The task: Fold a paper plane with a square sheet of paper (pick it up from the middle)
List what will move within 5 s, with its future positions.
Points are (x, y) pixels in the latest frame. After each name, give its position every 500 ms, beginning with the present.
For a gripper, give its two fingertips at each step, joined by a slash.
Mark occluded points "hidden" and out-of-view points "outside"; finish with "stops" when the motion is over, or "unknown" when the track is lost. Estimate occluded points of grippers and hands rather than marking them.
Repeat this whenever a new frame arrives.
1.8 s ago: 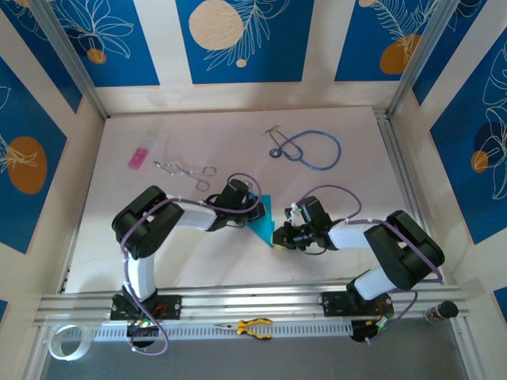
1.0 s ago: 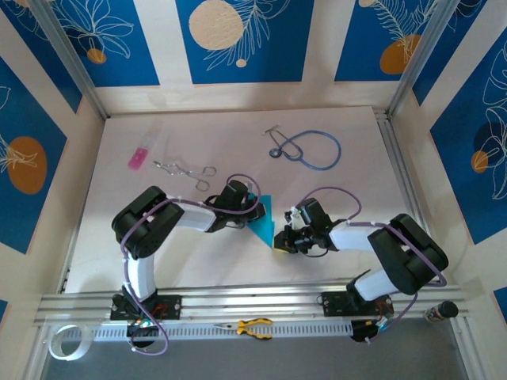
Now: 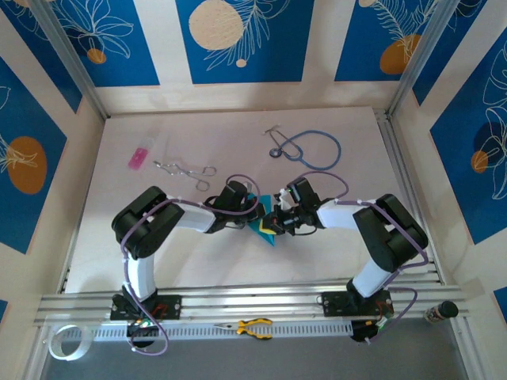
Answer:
robot's right gripper: (261, 228)/(261, 228) (264, 232)/(264, 232) (264, 238)/(264, 238) (267, 245)/(267, 245) (271, 251)/(271, 251) (267, 233)/(268, 233) (267, 236)/(267, 236) (266, 233)/(267, 233) (261, 226)/(262, 227) (262, 231)/(262, 231) (266, 231)/(266, 231)

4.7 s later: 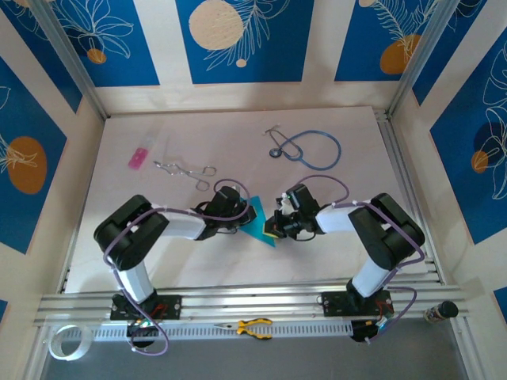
robot's left gripper: (252, 215)/(254, 214) (261, 220)/(262, 220) (259, 222)/(260, 221) (250, 211)/(251, 211) (243, 205)/(244, 205) (233, 196)/(233, 196) (239, 190)/(240, 189) (254, 209)/(255, 209) stops
robot's right gripper: (265, 231)/(265, 231) (266, 231)/(266, 231) (266, 231)/(266, 231) (266, 231)/(266, 231) (266, 232)/(266, 232) (268, 232)/(268, 232) (268, 232)/(268, 232) (268, 232)/(268, 232) (258, 223)/(258, 223) (261, 230)/(262, 231) (256, 222)/(257, 222)

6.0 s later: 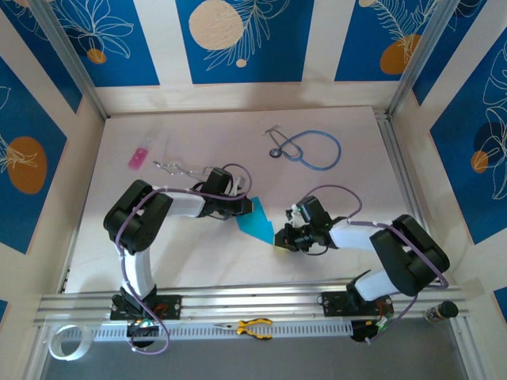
turquoise folded paper: (253, 220) (253, 219) (253, 219) (254, 219) (254, 218) (265, 200) (285, 179) (281, 191) (266, 204) (261, 206) (260, 209)
robot's left gripper: (251, 210)/(252, 210) (250, 208)/(250, 208) (250, 208)/(250, 208) (250, 208)/(250, 208) (249, 208)/(250, 207) (243, 195)/(251, 193) (216, 183)/(228, 181) (192, 185)/(207, 182) (178, 187)/(193, 182) (194, 189)/(203, 187) (220, 197)/(224, 195)
robot's right gripper: (275, 243)/(277, 244) (278, 238)/(284, 242) (276, 240)/(281, 244) (272, 235)/(277, 239) (271, 231)/(274, 233) (279, 224)/(280, 225) (300, 197)/(301, 197) (295, 203)/(295, 202) (261, 228)/(266, 221) (266, 210)/(269, 210) (264, 214)/(264, 214)

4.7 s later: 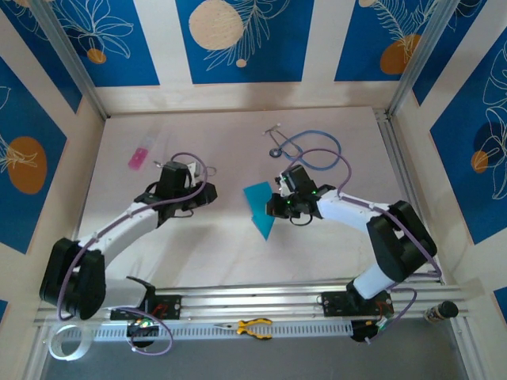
turquoise folded paper: (261, 207) (259, 210) (257, 214) (260, 217) stops
robot's left gripper: (209, 194)/(215, 192) (225, 198)/(228, 196) (245, 201)/(246, 201) (250, 210)/(250, 210) stops
robot's right gripper: (269, 211)/(269, 211) (263, 219)/(264, 219) (256, 223)/(257, 224) (256, 225)/(259, 227) (276, 207)/(283, 212) (275, 214)/(281, 219) (273, 213)/(279, 217) (275, 209)/(281, 214) stops

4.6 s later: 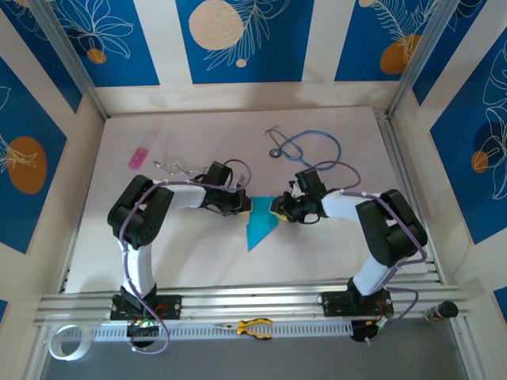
robot's left gripper: (252, 211)/(252, 211) (252, 211)/(252, 210) (252, 211)/(252, 210) (252, 211)/(252, 210) (252, 211)/(252, 210) (250, 210)/(253, 209) (255, 210)/(256, 210) (254, 218)/(254, 218) (254, 218)/(255, 218) (251, 218)/(254, 217) (252, 219)/(261, 222)

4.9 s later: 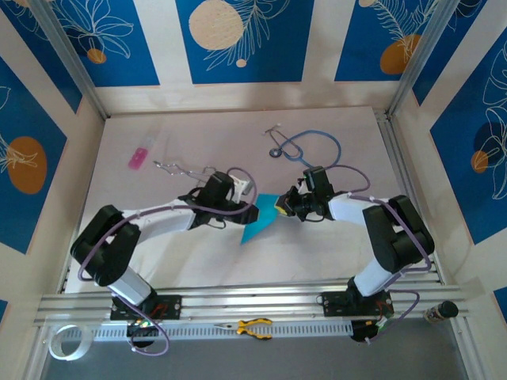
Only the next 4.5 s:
robot's left gripper: (250, 213)/(258, 215) (252, 229)/(263, 240) (251, 227)/(258, 236) (251, 228)/(254, 231) (254, 231)/(256, 233) (260, 233)/(261, 233) (264, 231)/(264, 232) (265, 233)/(267, 234) stops
robot's right gripper: (276, 206)/(276, 206) (276, 207)/(276, 208) (276, 207)/(276, 208) (276, 207)/(276, 208) (280, 208)/(283, 212) (289, 210)/(293, 214) (290, 209)/(294, 212) (278, 218)/(281, 220) (270, 216)/(271, 217) (272, 215)/(273, 216)

